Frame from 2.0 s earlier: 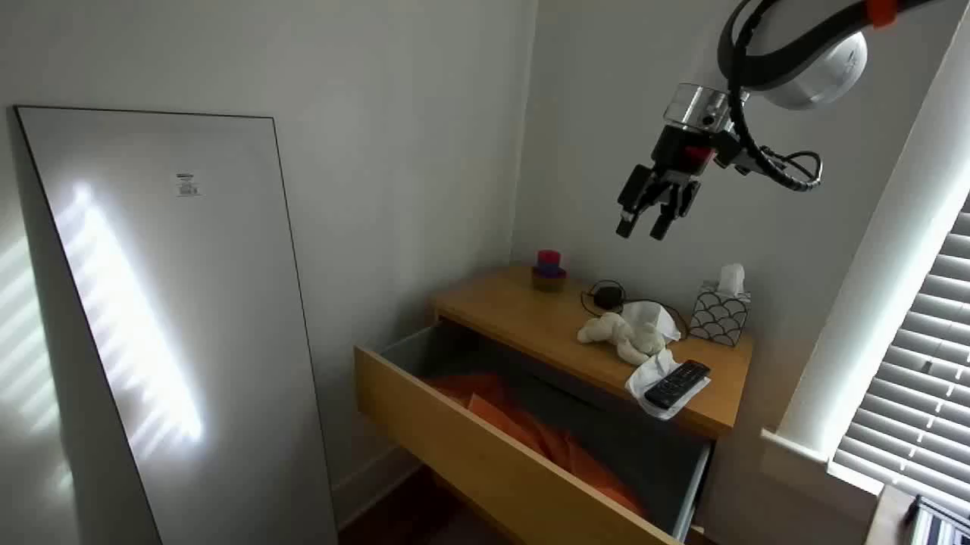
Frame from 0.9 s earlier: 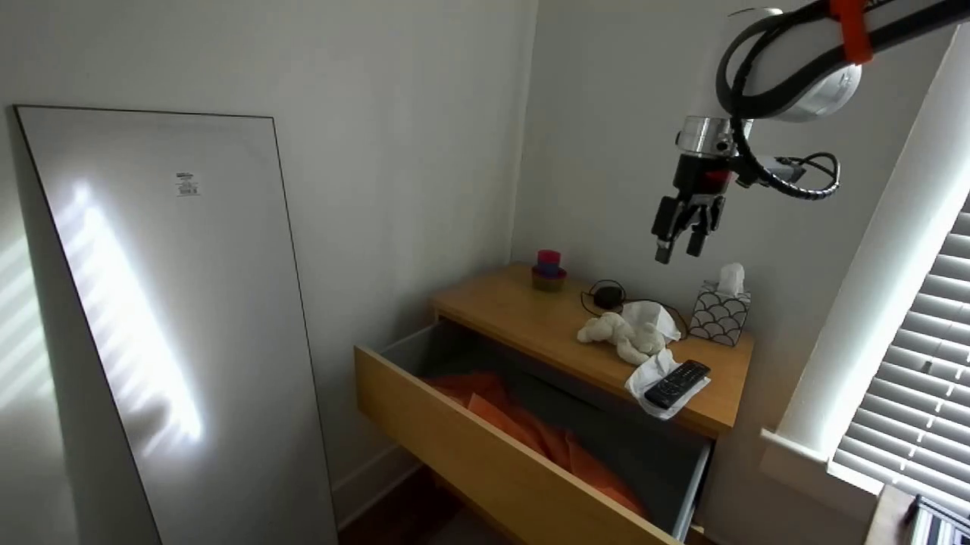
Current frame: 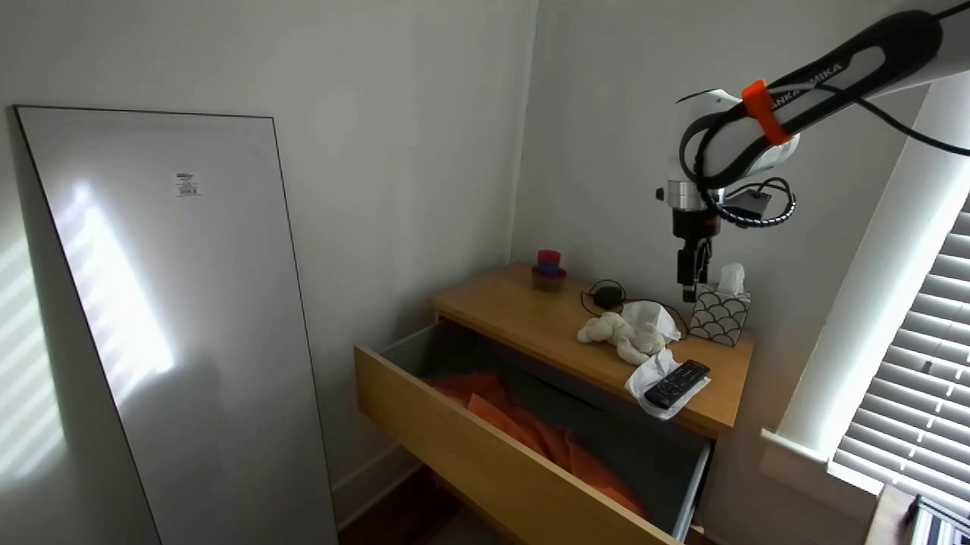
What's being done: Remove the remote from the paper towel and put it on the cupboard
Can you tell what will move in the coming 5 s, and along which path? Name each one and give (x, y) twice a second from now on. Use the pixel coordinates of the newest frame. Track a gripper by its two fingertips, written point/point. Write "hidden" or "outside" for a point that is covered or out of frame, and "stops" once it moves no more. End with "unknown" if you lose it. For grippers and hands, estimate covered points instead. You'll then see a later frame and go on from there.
black remote control: (677, 383) (677, 383) (677, 383) (677, 383) (677, 383) (677, 383) (677, 383) (677, 383) (674, 380) (683, 371) (692, 362)
gripper: (700, 282)/(690, 300) (697, 305)/(706, 328) (676, 326)/(697, 350) (673, 330)/(698, 353) (672, 349)/(705, 369) (659, 356)/(696, 375) (661, 363)/(699, 381) (663, 366)/(698, 383) (669, 371)/(691, 382) (672, 369)/(694, 380) (690, 356)/(711, 370)

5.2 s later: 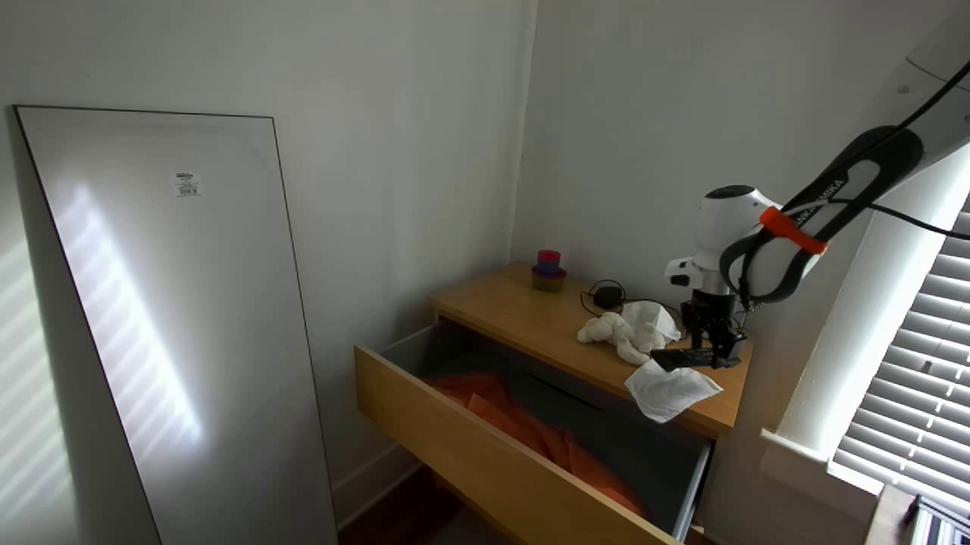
black remote control: (696, 359) (721, 327) (728, 307) (713, 311) (709, 312) (701, 319) (693, 329) (687, 338) stops
gripper: (694, 351)/(713, 365) (728, 324)/(741, 337) (738, 305)/(740, 315) (724, 316)/(715, 323) (722, 316)/(713, 323) (712, 315)/(703, 323) (705, 328)/(698, 336) (697, 337)/(690, 346) (695, 339)/(689, 348) (691, 326)/(682, 339) (689, 311)/(680, 326)

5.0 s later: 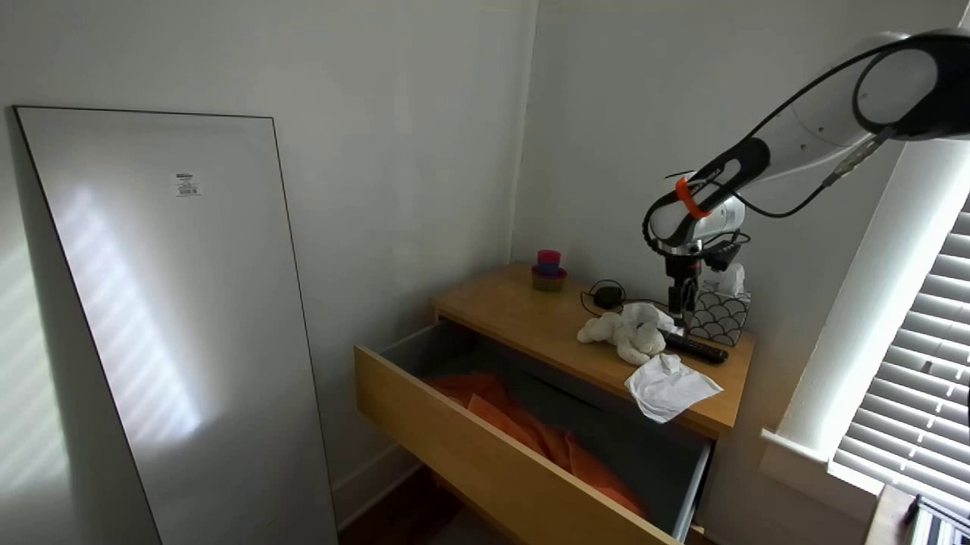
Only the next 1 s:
gripper: (689, 311)/(680, 326) (684, 285)/(671, 302) (692, 283)/(679, 301)

